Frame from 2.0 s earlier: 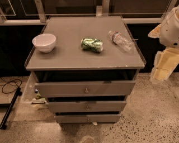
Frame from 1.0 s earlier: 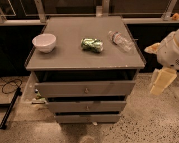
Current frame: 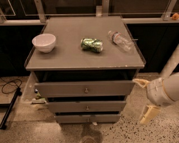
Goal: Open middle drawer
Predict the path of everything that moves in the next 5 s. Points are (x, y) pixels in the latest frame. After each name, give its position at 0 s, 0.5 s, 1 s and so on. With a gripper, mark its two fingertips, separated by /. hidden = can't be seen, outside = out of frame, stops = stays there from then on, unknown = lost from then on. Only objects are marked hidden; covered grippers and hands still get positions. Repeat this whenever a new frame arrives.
robot gripper: (133, 80)/(141, 124) (130, 80)/(141, 124) (127, 82)/(138, 126) (117, 90)/(127, 130) (110, 96)/(117, 134) (110, 98)/(115, 133) (112, 98)/(116, 131) (111, 98)/(113, 129) (110, 98)/(111, 127) (110, 97)/(110, 125) (110, 96)/(108, 122)

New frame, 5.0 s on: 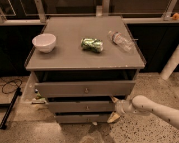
gray drawer with metal knob: (86, 103) (86, 103) (86, 103) (86, 103) (86, 104) (86, 105) (86, 108) stops
robot gripper: (110, 96)/(108, 122) (109, 95)/(106, 120) (109, 96)/(105, 118) (108, 97)/(104, 116) (107, 99)/(104, 114) (106, 102)/(104, 112) (106, 105)/(105, 113) (106, 104)/(105, 113) (106, 104)/(105, 113) (109, 103)/(109, 124) (110, 105)/(109, 122)

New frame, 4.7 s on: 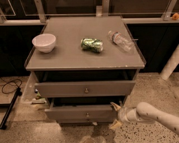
gray drawer with metal knob: (86, 108) (86, 109) (86, 111) (86, 112) (86, 113) (86, 112) (86, 112) (86, 113) (86, 114) stops
robot gripper: (110, 103)/(110, 128) (110, 107)/(109, 120) (110, 110)/(109, 118) (110, 112)/(109, 121) (110, 113)/(109, 122) (109, 113)/(109, 122) (109, 111)/(108, 124) (109, 111)/(108, 126) (109, 116)/(109, 125) stops

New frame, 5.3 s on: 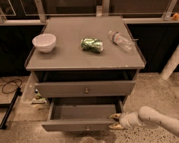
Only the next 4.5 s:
gray drawer with metal knob: (86, 115) (86, 115) (86, 115) (86, 115) (86, 117) (86, 118) stops
robot gripper: (110, 117)/(109, 127) (110, 117)/(109, 127) (110, 117)/(109, 127) (110, 117)/(110, 129) (111, 120)/(110, 130) (111, 122)/(110, 132) (111, 123)/(111, 133) stops

